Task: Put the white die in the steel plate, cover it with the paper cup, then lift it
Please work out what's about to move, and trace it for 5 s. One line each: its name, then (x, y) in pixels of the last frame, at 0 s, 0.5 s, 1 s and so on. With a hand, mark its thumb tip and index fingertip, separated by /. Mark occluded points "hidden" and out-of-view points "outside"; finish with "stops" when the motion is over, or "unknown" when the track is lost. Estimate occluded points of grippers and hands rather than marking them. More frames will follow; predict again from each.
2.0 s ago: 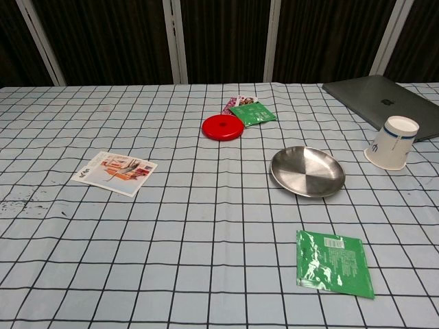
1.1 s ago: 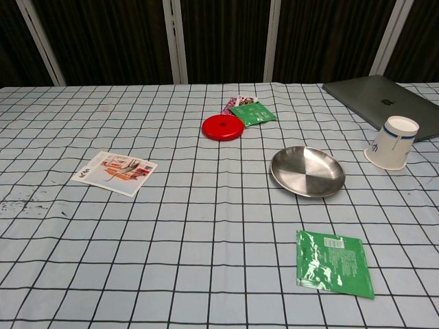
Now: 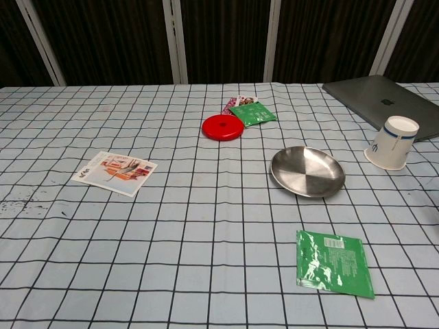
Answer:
robot's right hand: outside outside outside outside outside outside outside outside outside outside (390, 154)

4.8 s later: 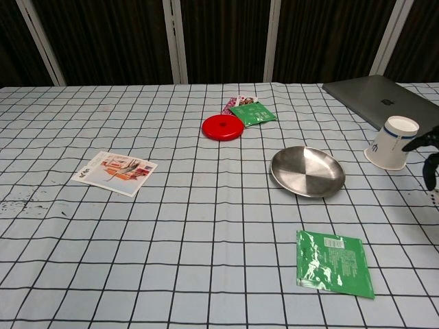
white die: (436, 197) (348, 165) (316, 162) (301, 165) (302, 171) stops
five-fingered robot hand: (438, 201)/(431, 188) (352, 169)/(344, 157) (319, 166)/(313, 155) (305, 171)/(297, 158) (313, 182)/(294, 149) (345, 160)/(317, 108) (387, 146)/(359, 98) (392, 143)/(366, 104) (400, 143)/(378, 112) (407, 140)/(389, 112) (403, 143)/(385, 117)

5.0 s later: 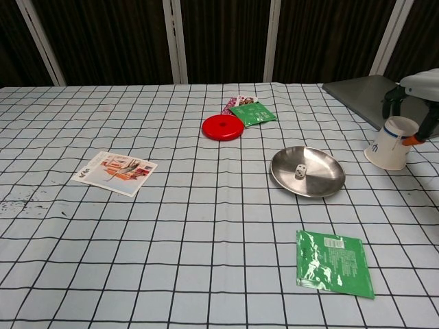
white paper cup: (392, 143) (396, 145) (386, 139) (352, 139) (321, 147) (313, 154) (307, 155) (302, 149) (308, 146) (312, 160) (299, 167)
five-fingered robot hand: (403, 143)/(385, 117) (407, 143)/(393, 121) (398, 137)/(383, 115) (364, 137)/(348, 114) (332, 146)/(316, 122) (322, 154)/(306, 130) (314, 155)/(300, 131) (310, 149)/(296, 126) (316, 147)/(302, 124) (320, 160)/(303, 137) (308, 167)/(290, 143)

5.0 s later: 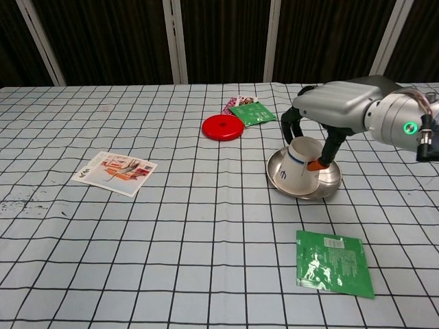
white die: hidden hidden hidden hidden hidden hidden hidden (297, 163) hidden hidden (324, 175)
white paper cup: (299, 167) (286, 156) (289, 148) (304, 145) (318, 151) (298, 163) (289, 155) (313, 141) (317, 154) (312, 152) (324, 130)
steel plate: (304, 173) (295, 171) (296, 169) (299, 165) (306, 161) (308, 178) (303, 179) (296, 172) (301, 168) stops
five-fingered robot hand: (308, 167)/(290, 143) (295, 156)/(279, 132) (297, 149)/(284, 125) (312, 146)/(299, 122) (327, 152)/(311, 128) (309, 163)/(289, 139) (298, 156)/(282, 132) (323, 143)/(308, 119) (326, 156)/(308, 132) (322, 155)/(304, 129) (334, 133)/(319, 107)

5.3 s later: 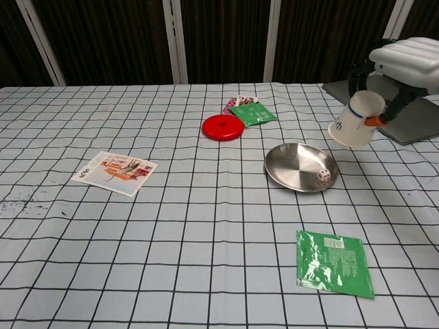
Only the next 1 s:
white paper cup: (357, 120) (372, 141) (378, 141)
five-fingered robot hand: (366, 122)/(353, 97) (381, 142)/(367, 119) (396, 144)/(366, 100)

